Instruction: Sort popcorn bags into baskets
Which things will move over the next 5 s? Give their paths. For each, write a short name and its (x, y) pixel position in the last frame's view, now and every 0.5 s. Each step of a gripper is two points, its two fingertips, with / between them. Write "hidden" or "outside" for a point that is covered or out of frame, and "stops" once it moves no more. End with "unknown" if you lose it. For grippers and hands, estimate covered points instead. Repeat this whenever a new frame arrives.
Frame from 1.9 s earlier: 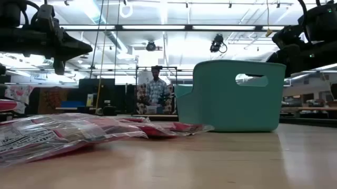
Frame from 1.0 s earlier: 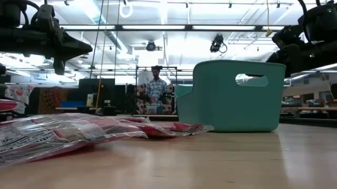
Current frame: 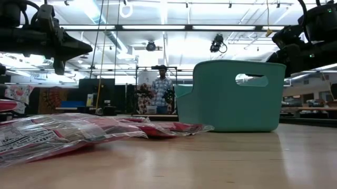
robot's left gripper: (92, 49)/(92, 48) (92, 49)/(92, 48) (91, 37)/(91, 35) (88, 29)/(88, 28) (88, 14)/(88, 12) (111, 15)/(112, 7) (127, 36)/(129, 26) (123, 73)/(126, 65) (130, 100)/(127, 103) (129, 114)/(126, 122) (131, 114)/(129, 123)
robot's right gripper: (244, 74)/(244, 74) (244, 74)/(244, 74) (244, 74)/(244, 74) (242, 58)/(242, 58) (243, 46)/(243, 46) (242, 21)/(242, 21) (235, 19)/(235, 19) (233, 16)/(233, 16) (233, 15)/(233, 15) (233, 15)/(233, 15) (232, 11)/(232, 11)

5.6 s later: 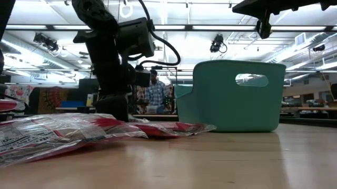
red popcorn bag: (117, 122) (112, 105) (131, 82) (183, 50) (211, 64) (221, 88) hidden hidden hidden hidden hidden
robot's left gripper: (123, 128)/(123, 129) (125, 100)/(125, 100) (148, 61)/(148, 60) (193, 25)/(193, 25) (213, 47)/(213, 47) (218, 71)/(218, 71) (216, 74)/(212, 78) (199, 43)/(198, 40) (127, 59)/(128, 50) (89, 61)/(87, 55) (63, 79)/(62, 74)
robot's right gripper: (232, 10)/(232, 10) (232, 10)/(232, 10) (232, 11)/(232, 11) outside outside outside outside outside outside outside (207, 0)/(207, 0)

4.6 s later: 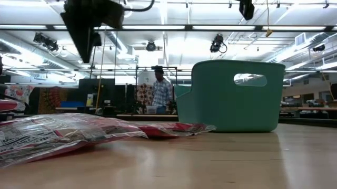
robot's left gripper: (86, 63)/(83, 58) (59, 82)/(59, 77) (65, 64)/(66, 58) (56, 90)/(62, 91) (50, 107)/(47, 111) (52, 104)/(42, 106) (65, 104)/(52, 106) (63, 108)/(50, 107) (45, 116)/(29, 114) (62, 112)/(48, 113) (60, 117)/(46, 118)
robot's right gripper: outside (204, 1)/(204, 1) outside outside outside outside stops

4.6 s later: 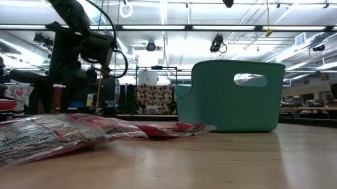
robot's left gripper: (61, 114)/(47, 115) (60, 117)/(48, 118) (51, 119)/(51, 119) (70, 112)/(66, 113) (61, 106)/(50, 104) (50, 103)/(41, 103) (40, 103)/(35, 102) (48, 102)/(44, 107) (50, 111)/(44, 120) (46, 118)/(39, 131) (33, 125)/(32, 127)

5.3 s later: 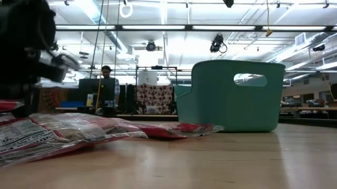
red popcorn bag: (27, 123) (47, 105) (104, 84) (152, 68) (199, 50) (209, 68) (197, 82) (194, 93) hidden hidden hidden
robot's left gripper: (24, 121)/(24, 121) (43, 89)/(43, 90) (106, 56)/(106, 56) (159, 32)/(159, 32) (193, 16)/(193, 16) (199, 50)/(199, 50) (190, 61)/(190, 61) (201, 50)/(204, 46) (151, 63)/(151, 56) (84, 67)/(75, 59) outside

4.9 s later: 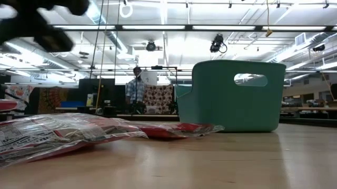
red popcorn bag: (6, 106) (6, 107) (52, 114) (41, 115) (41, 115) (41, 115) (35, 120) (29, 123) (29, 110) (47, 97) (69, 87)
plastic-wrapped popcorn bag with printed label: (57, 136) (57, 136) (80, 133) (80, 133) (80, 133) (80, 133) (79, 132) (78, 131) (78, 134) stops
red popcorn bag: (173, 130) (173, 130) (182, 129) stops
robot's left gripper: outside outside (61, 109)/(56, 110) (51, 95)/(42, 93) (45, 91)/(19, 82) (58, 95)/(37, 100) (42, 118)/(18, 136) (28, 130)/(17, 139) (25, 109)/(24, 109) (49, 72)/(49, 72) (80, 57)/(80, 57)

